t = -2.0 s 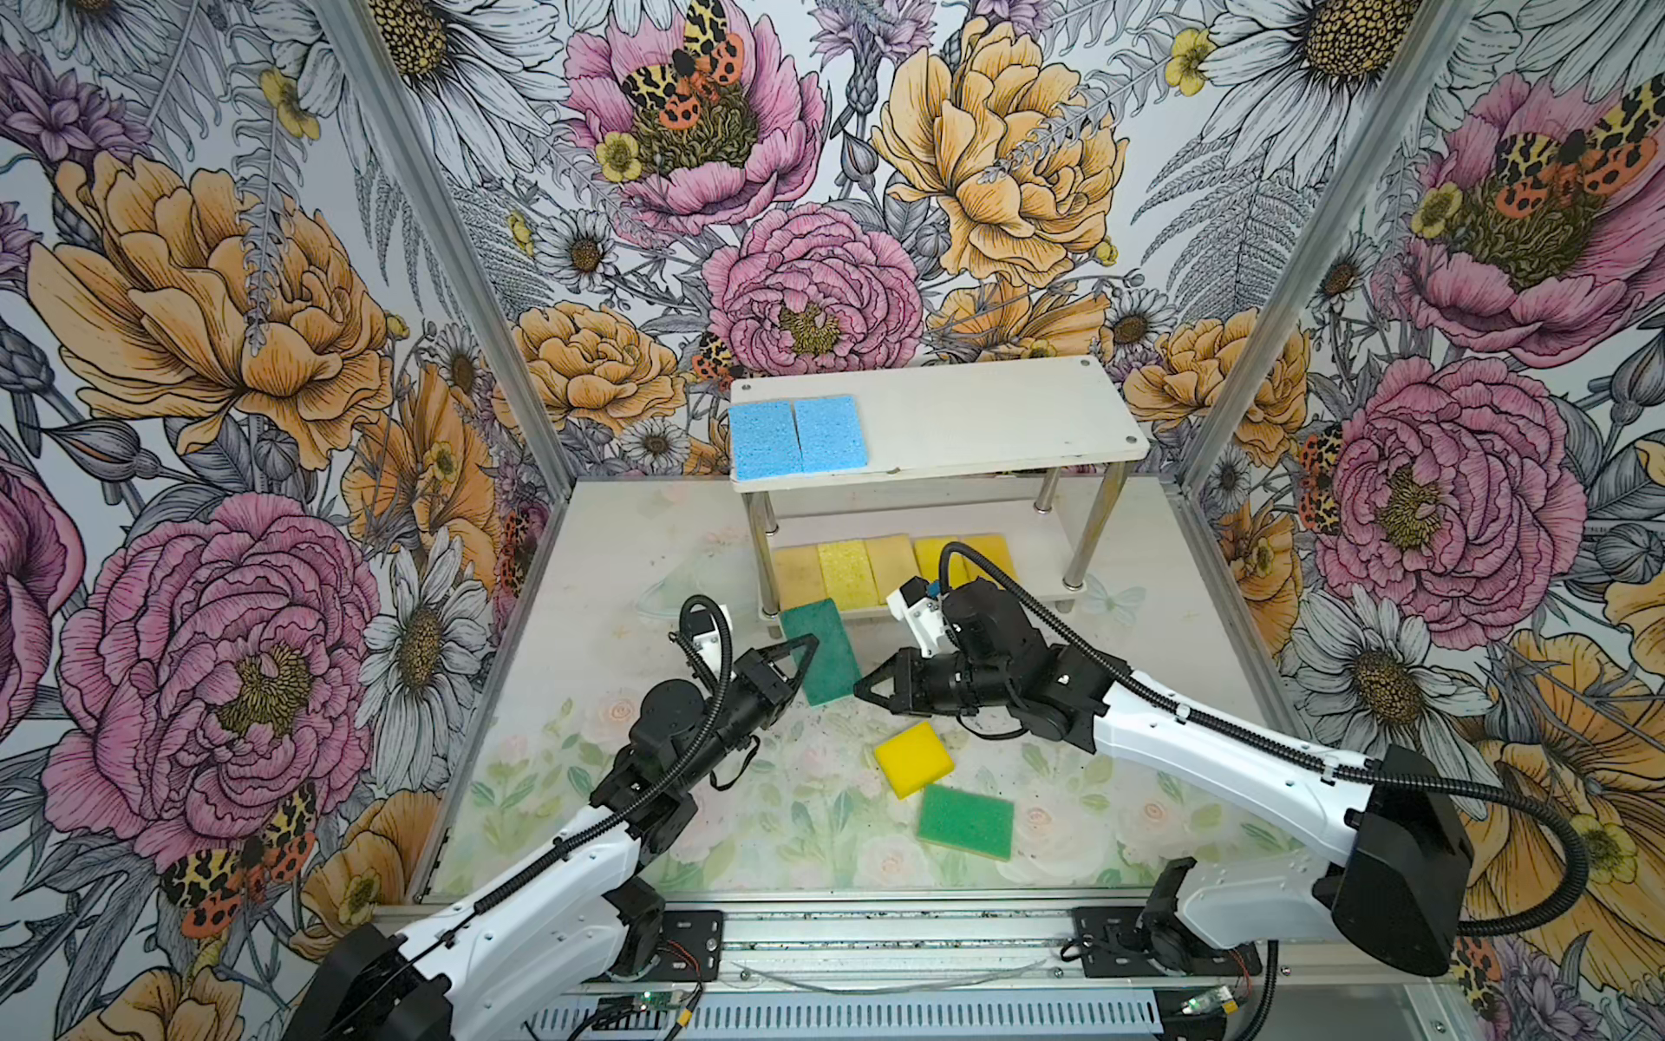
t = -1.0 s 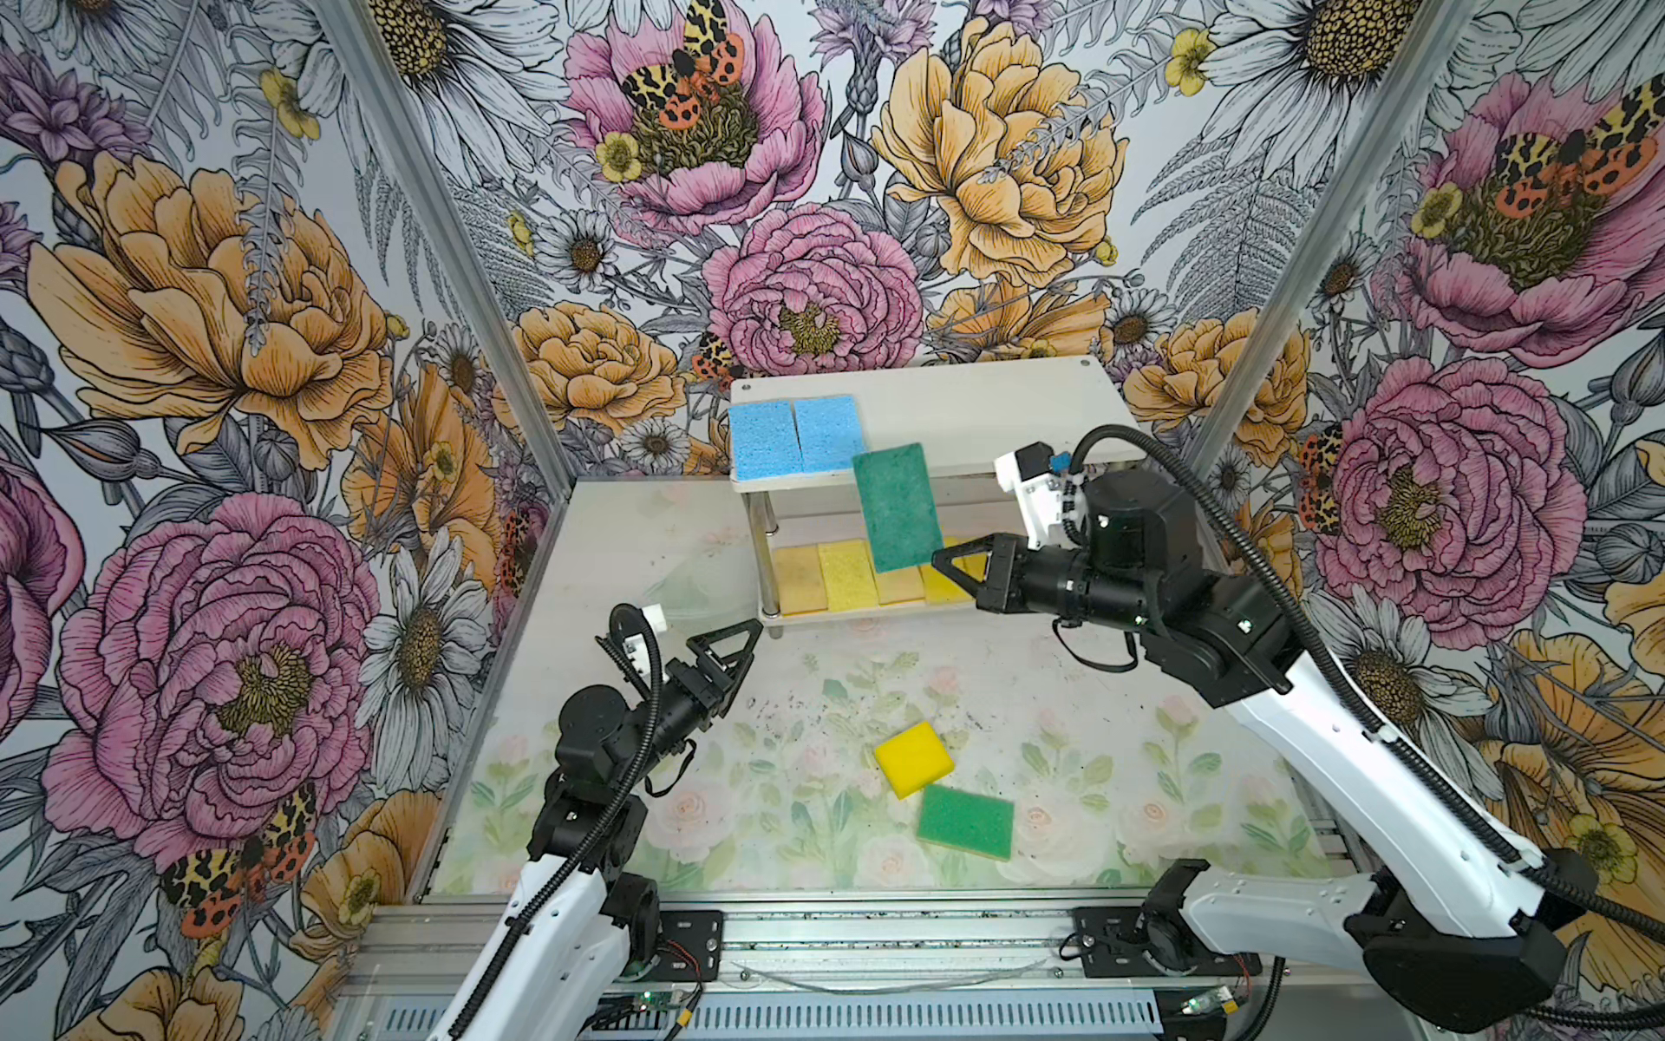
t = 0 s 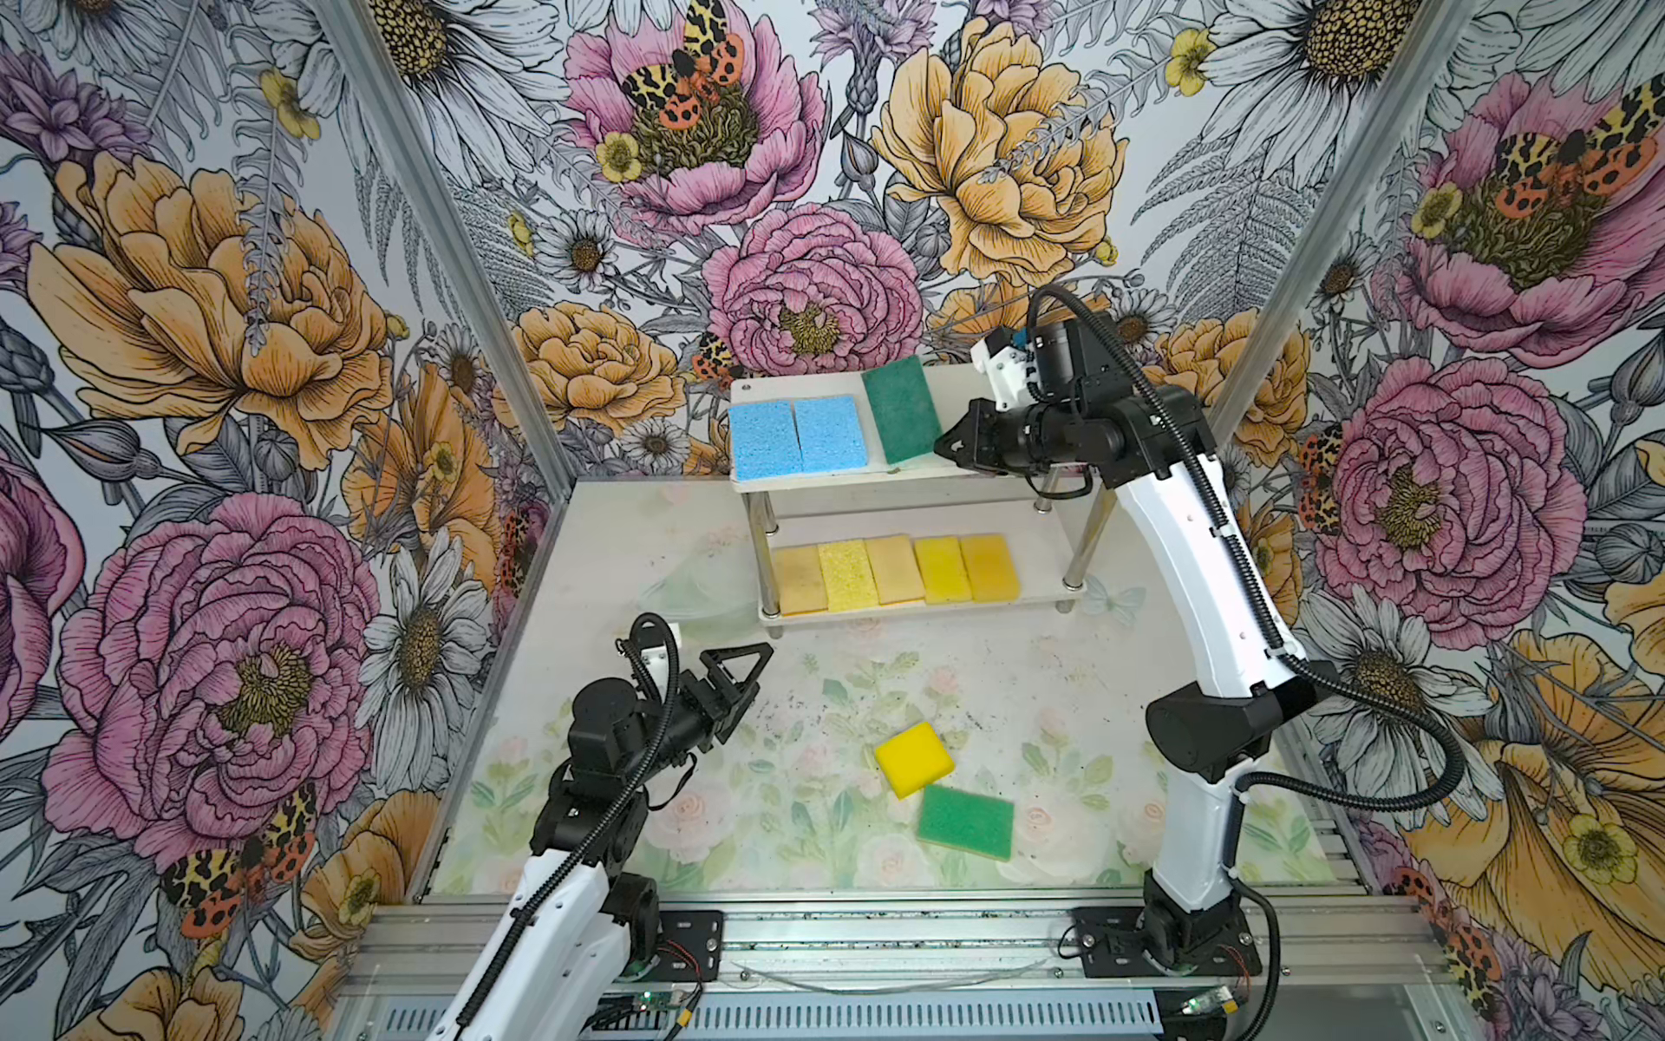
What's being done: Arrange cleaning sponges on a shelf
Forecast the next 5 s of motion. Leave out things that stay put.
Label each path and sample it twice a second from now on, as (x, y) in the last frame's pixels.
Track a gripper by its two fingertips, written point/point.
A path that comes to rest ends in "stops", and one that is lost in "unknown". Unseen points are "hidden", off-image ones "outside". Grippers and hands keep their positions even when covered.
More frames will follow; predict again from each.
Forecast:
bright green sponge: (965, 822) (965, 822) (965, 822) (965, 822) (965, 822) (965, 822) (965, 822) (965, 822) (965, 822) (965, 822) (924, 772)
robot's left gripper: (756, 683)/(769, 649) (752, 681)/(764, 647) (746, 682)/(757, 649) (747, 688)/(758, 653) (746, 688)/(756, 653) (757, 692)/(769, 658) (831, 718)/(870, 698) (863, 737)/(909, 722) (867, 741)/(913, 726) (867, 739)/(913, 724) (858, 730)/(900, 716)
robot's right gripper: (940, 446)/(941, 447) (929, 437)/(946, 442) (911, 436)/(931, 442) (904, 433)/(924, 439) (895, 431)/(918, 439) (920, 429)/(949, 438) (1003, 612)/(1038, 619) (967, 774)/(1004, 789) (979, 819)/(1016, 837) (990, 825)/(1007, 832) (977, 787)/(978, 787)

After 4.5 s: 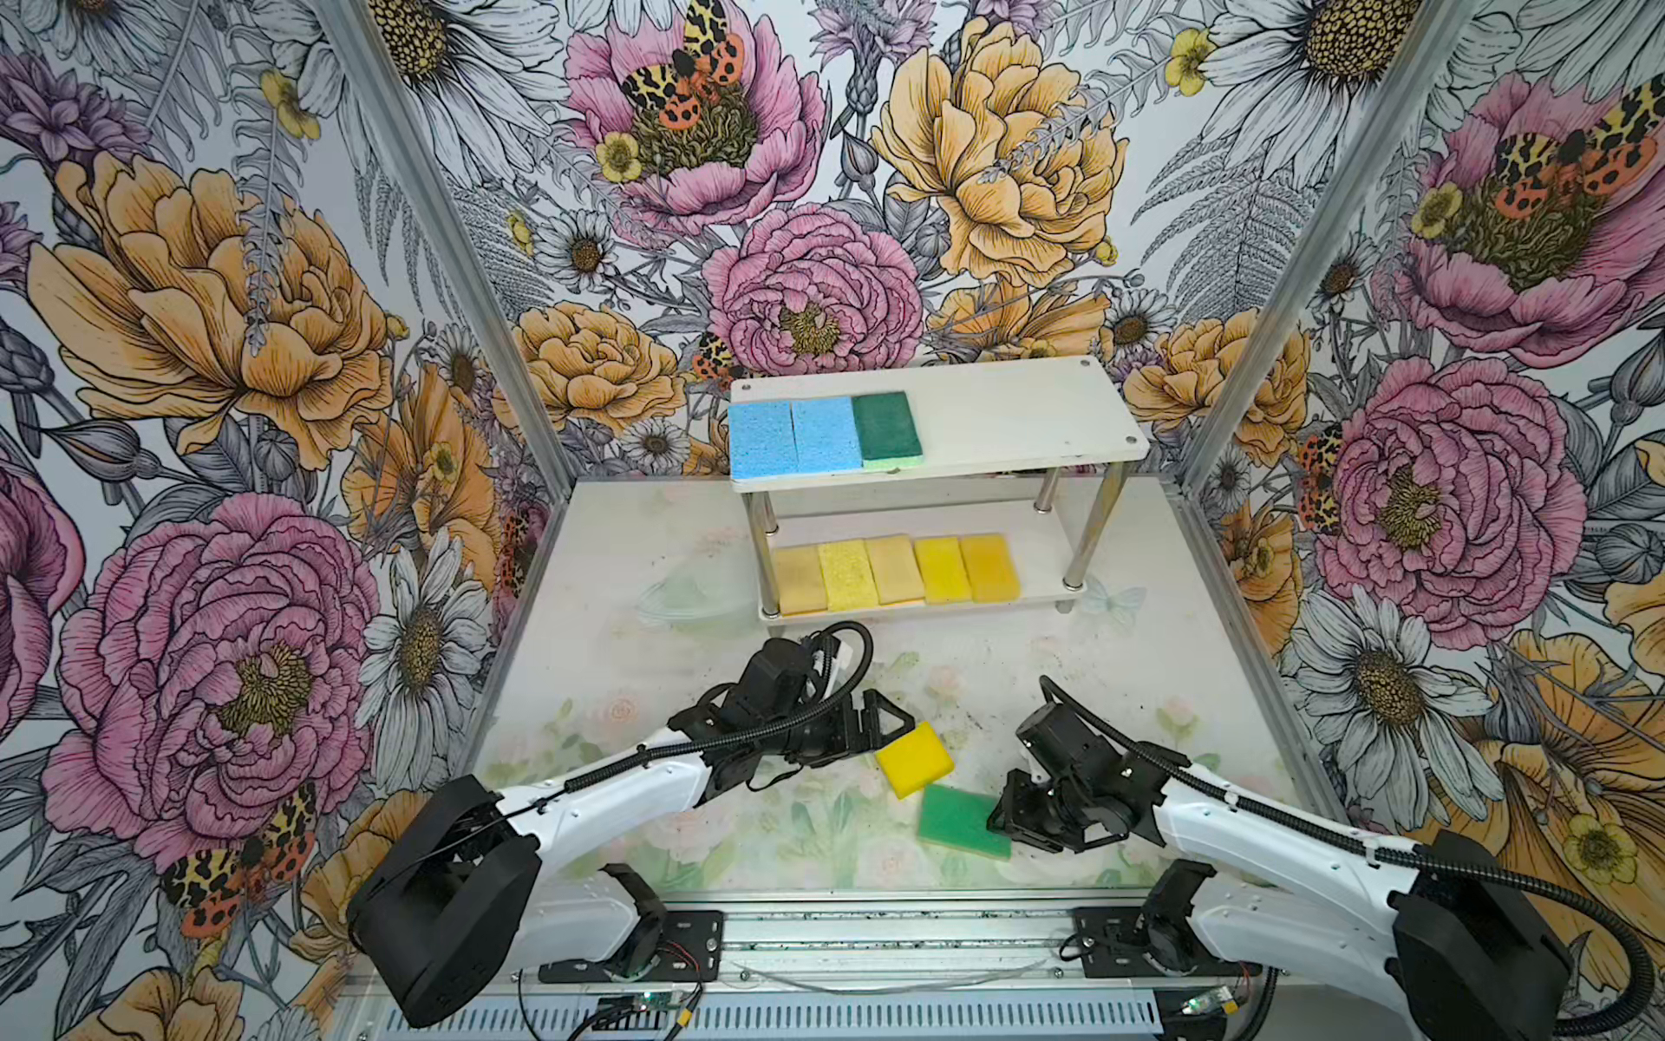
bright green sponge: (965, 822) (924, 772) (892, 746) (887, 750) (890, 745) (868, 709) (836, 677) (823, 666) (822, 664) (823, 663) (835, 656)
robot's left gripper: (867, 739)/(913, 724) (858, 730)/(900, 716) (857, 707)/(884, 697) (877, 731)/(898, 726) (891, 729)/(894, 729) (845, 722)/(847, 720) (810, 669)/(810, 667) (807, 664)/(807, 660) (808, 662)/(808, 658) (809, 661)/(809, 658) (804, 665)/(803, 638)
robot's right gripper: (990, 825)/(1007, 832) (977, 787)/(978, 787) (918, 731)/(919, 731) (917, 728)/(918, 727) (917, 728)/(923, 726) (944, 665)/(975, 671) (896, 699)/(925, 708) (860, 704)/(882, 710) (845, 696)/(866, 703) (850, 693)/(864, 698) (861, 688)/(862, 688)

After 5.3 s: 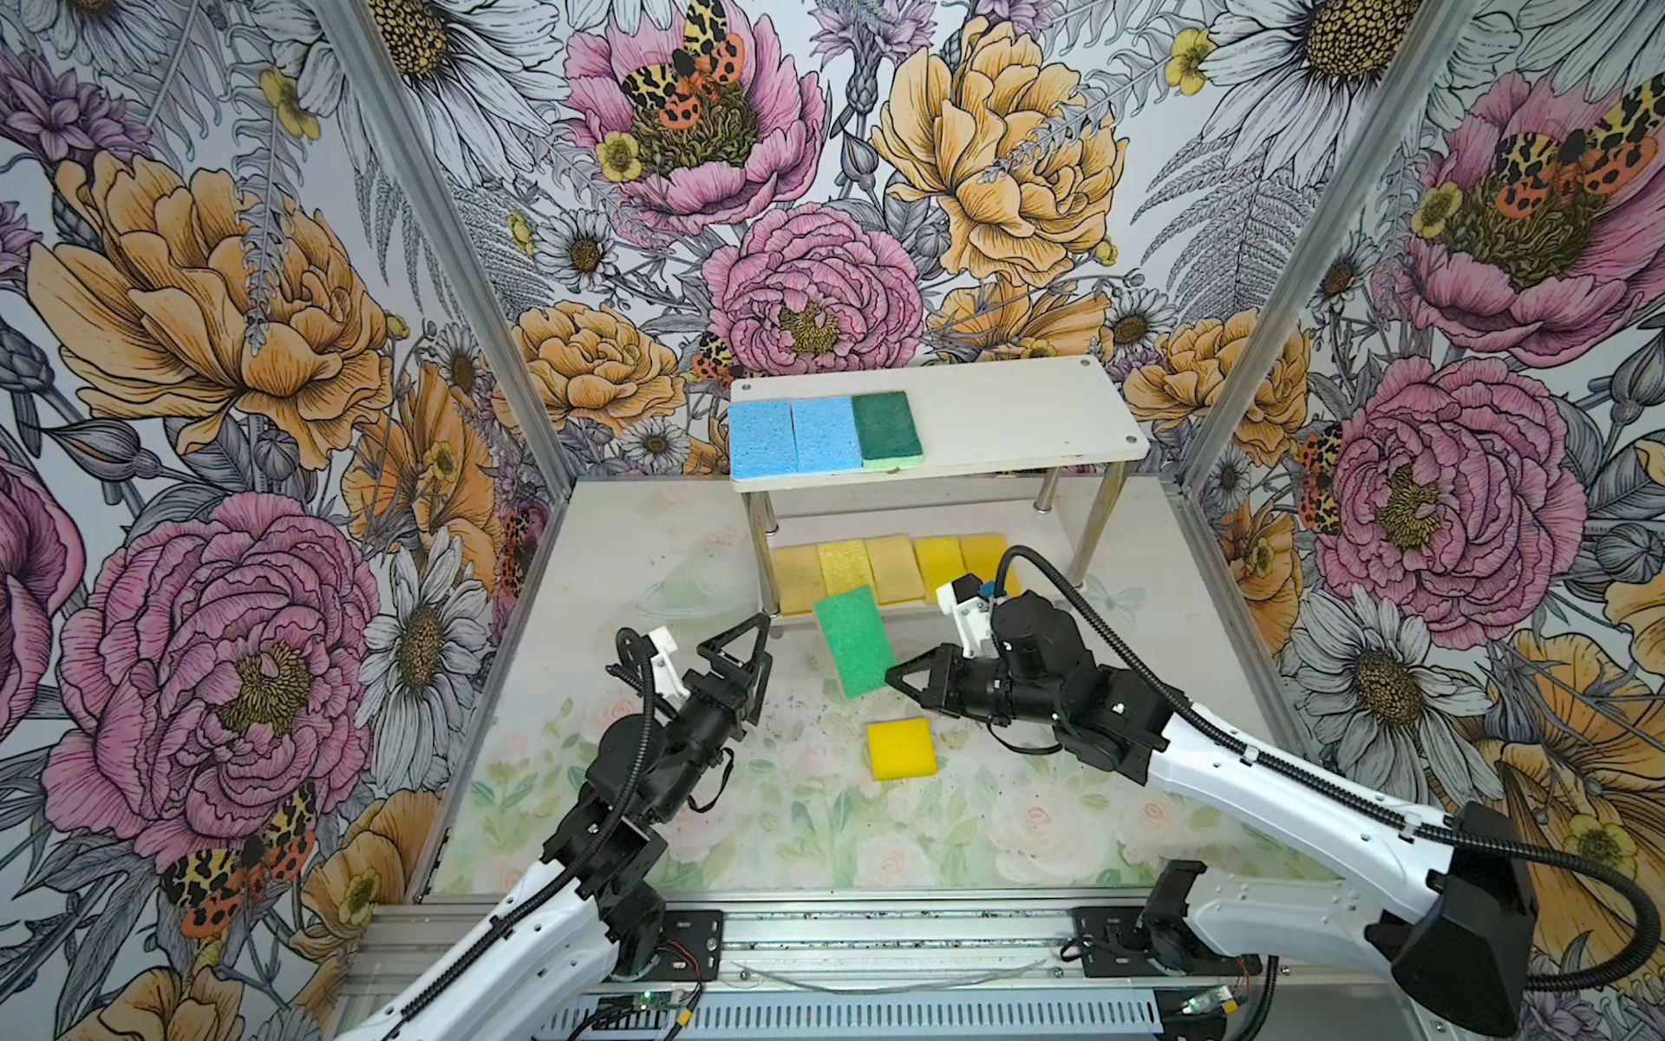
bright green sponge: (856, 643) (904, 538) (962, 400) (956, 397) (949, 407) stops
robot's left gripper: (769, 655)/(767, 619) (740, 677)/(750, 635) (762, 685)/(777, 643) (764, 690)/(779, 648) (757, 692)/(770, 650) stops
robot's right gripper: (888, 677)/(889, 677) (959, 531)/(960, 532) (991, 439)/(992, 440) (983, 436)/(983, 437) (976, 441)/(977, 442) (971, 440)/(977, 445) (972, 436)/(984, 447) (981, 430)/(996, 444) (973, 436)/(982, 444) stops

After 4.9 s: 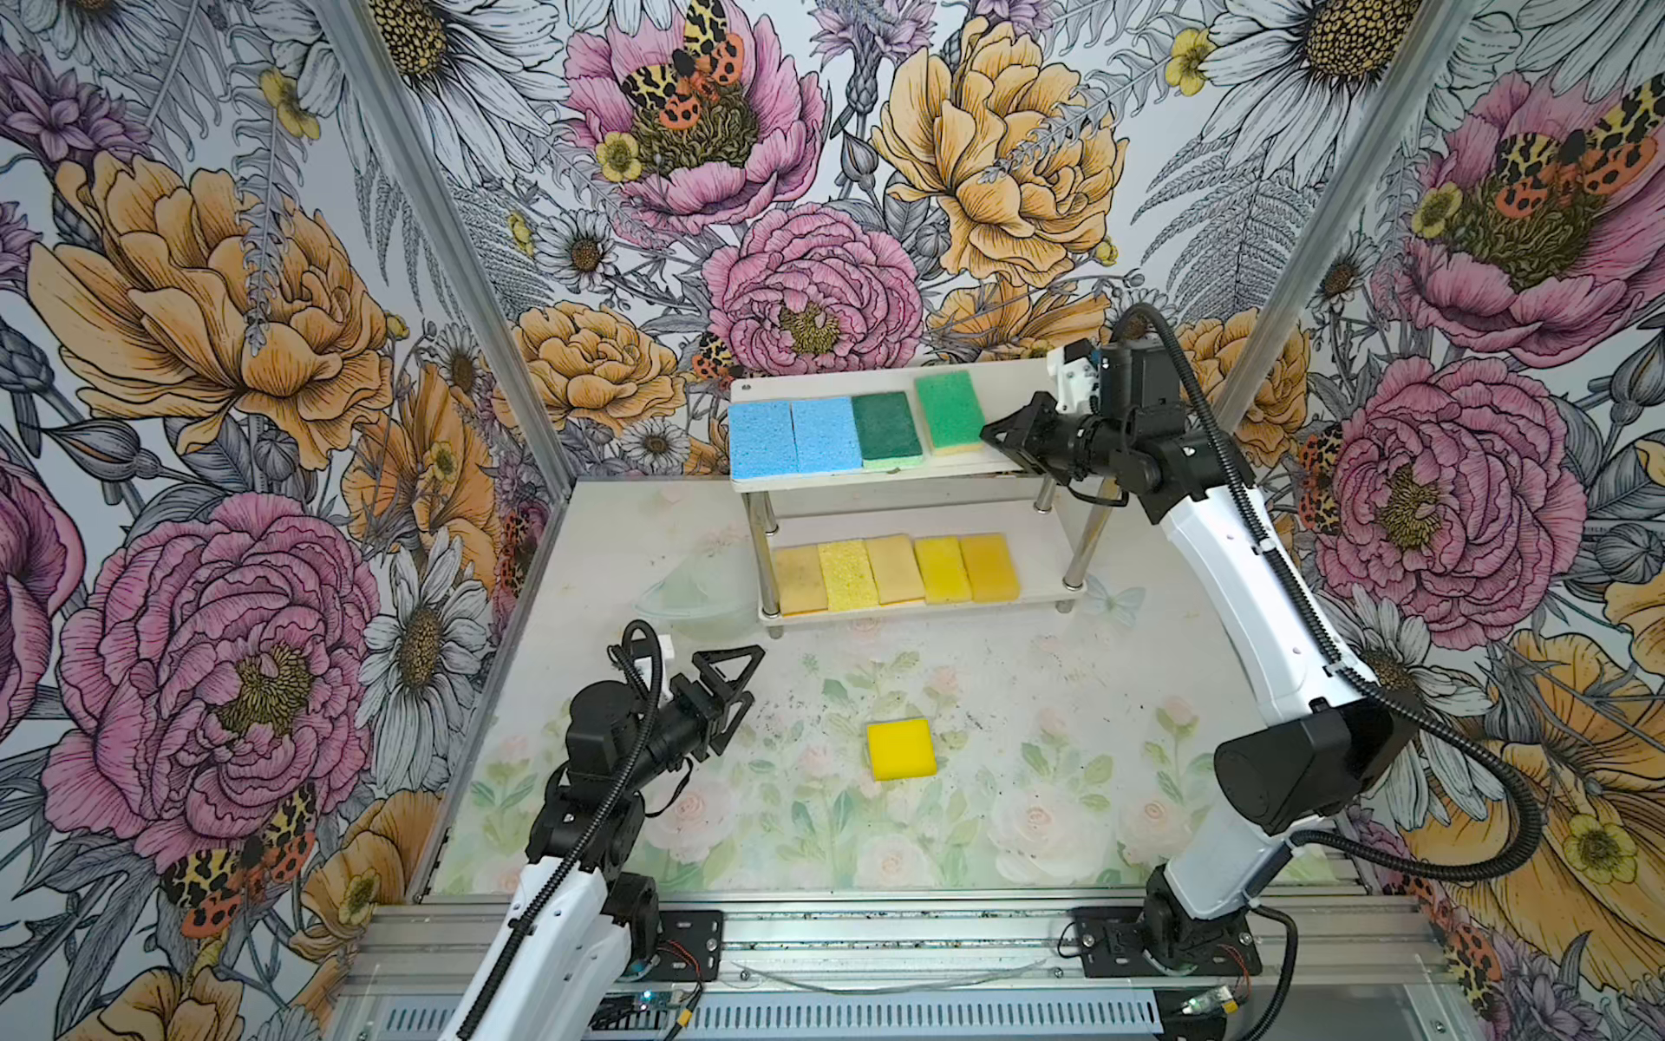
bright yellow sponge: (900, 750) (900, 750) (900, 750) (900, 750) (900, 750) (900, 750) (900, 750) (900, 750) (911, 758) (909, 762) (908, 708)
robot's left gripper: (750, 694)/(761, 651) (751, 695)/(762, 652) (751, 695)/(762, 652) (748, 694)/(758, 651) (748, 697)/(758, 653) (752, 702)/(767, 658) (830, 722)/(881, 704) (864, 708)/(915, 722) (876, 737)/(909, 748) (890, 759)/(892, 759) (893, 721)/(895, 720)
robot's right gripper: (983, 432)/(984, 433) (978, 439)/(982, 443) (975, 432)/(992, 447) (963, 408)/(981, 424) (954, 409)/(972, 425) (978, 410)/(998, 426) (1041, 554)/(1063, 566) (1029, 657)/(1051, 670) (1026, 656)/(1048, 670) (1028, 656)/(1049, 671) (974, 698)/(1000, 709)

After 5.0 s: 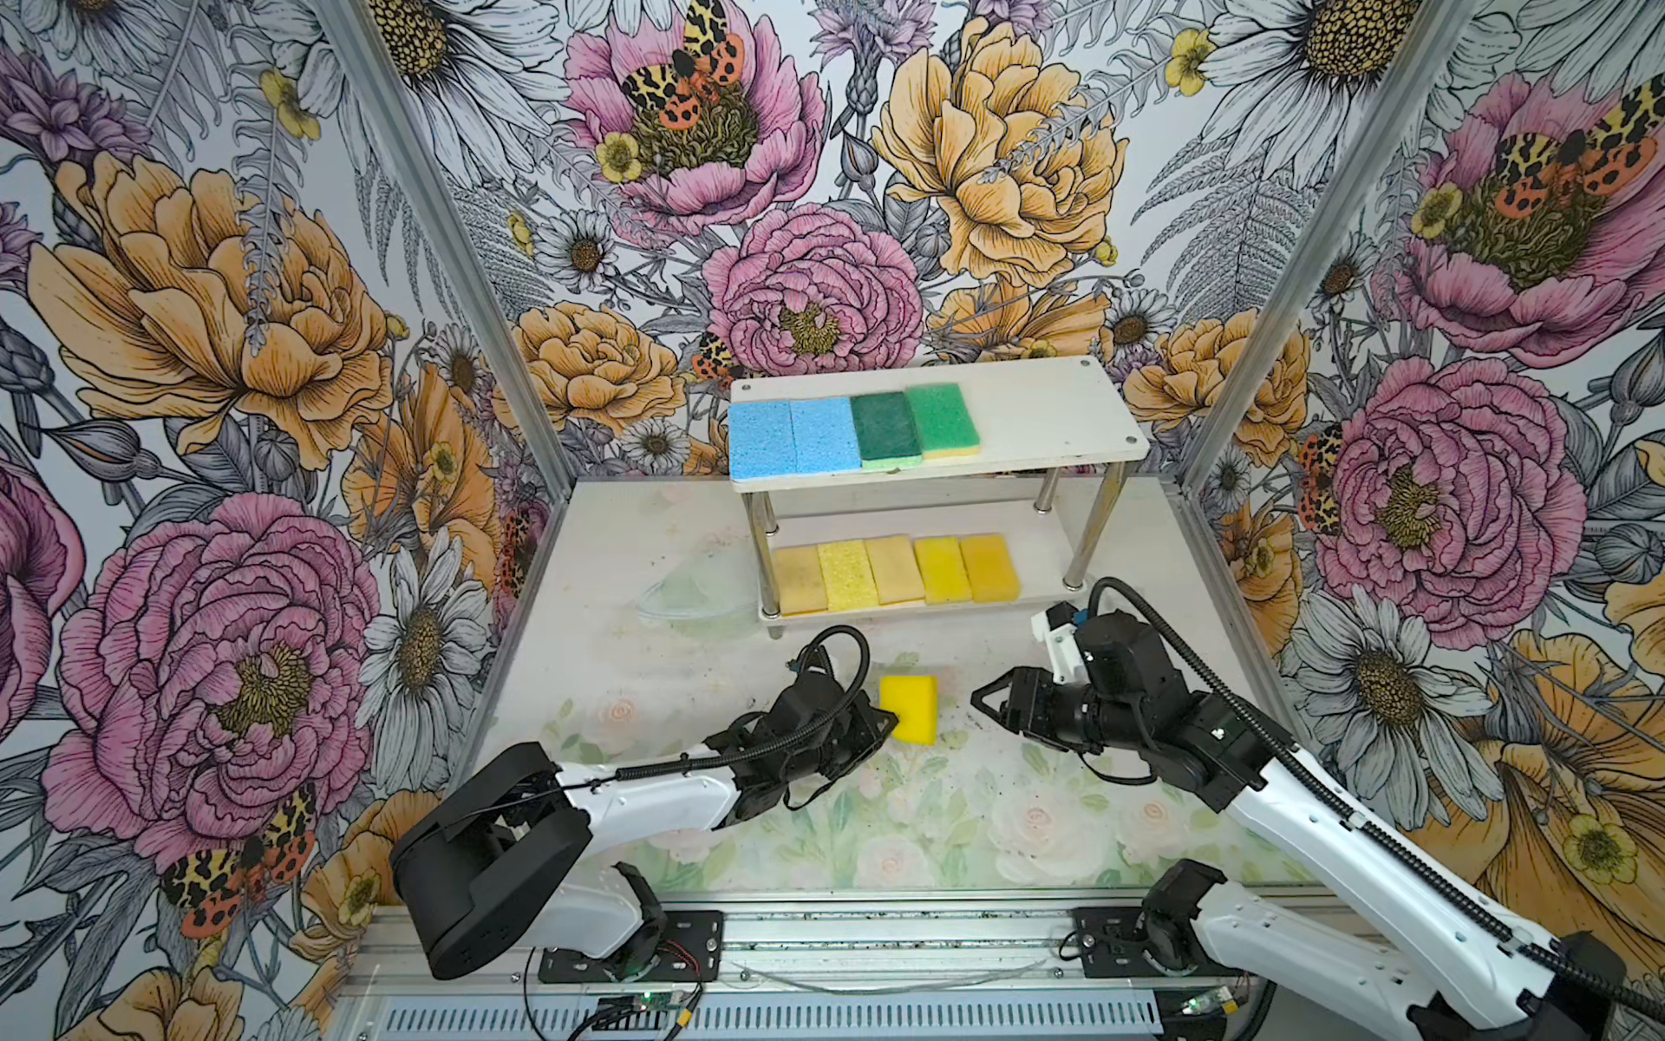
bright yellow sponge: (908, 708) (914, 679) (916, 666) (918, 669) (921, 666) (942, 634) (983, 510) (1043, 367) (1038, 375) (1023, 399) (1013, 408)
robot's left gripper: (893, 721)/(894, 720) (905, 692)/(906, 691) (910, 686)/(910, 685) (912, 687)/(913, 686) (909, 697)/(920, 678) (844, 688)/(875, 654) (756, 670)/(792, 639) (754, 678)/(793, 649) (758, 684)/(796, 655) stops
robot's right gripper: (974, 698)/(1000, 709) (931, 719)/(959, 725) (929, 691)/(952, 696) (932, 690)/(950, 694) (940, 691)/(941, 691) (966, 667)/(967, 668) (1013, 544)/(1014, 544) (1073, 406)/(1074, 406) (1068, 402)/(1069, 402) (1050, 423)/(1052, 423) (1037, 431)/(1038, 431)

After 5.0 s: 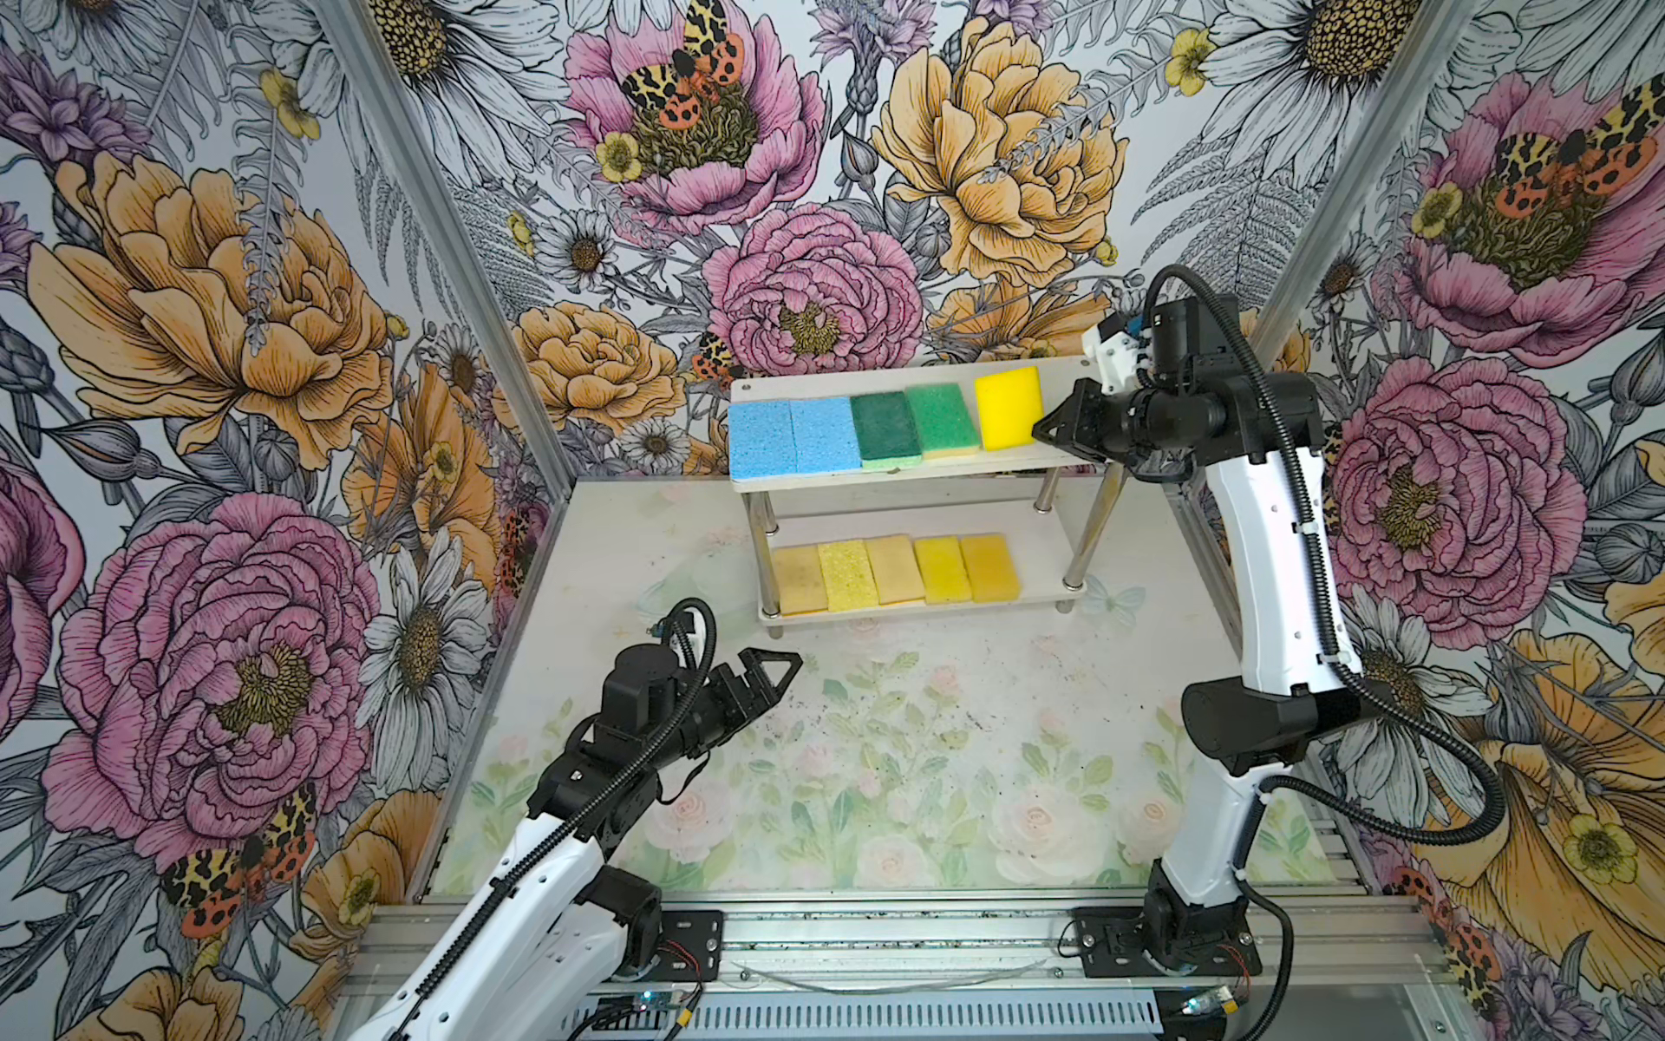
robot's left gripper: (760, 691)/(798, 660) (759, 691)/(797, 659) (759, 691)/(797, 660) (758, 693)/(796, 661) (754, 690)/(789, 659) (738, 705)/(775, 673) (675, 686)/(727, 652) (612, 643)/(672, 609) (601, 628)/(665, 604) (621, 605)/(685, 594) (627, 604)/(691, 597)
robot's right gripper: (1036, 431)/(1039, 432) (1027, 430)/(1044, 437) (1028, 428)/(1049, 437) (1037, 466)/(1063, 474) (1066, 570)/(1099, 579) (1095, 615)/(1134, 624) (1113, 626)/(1171, 636) (1103, 613)/(1164, 624) stops

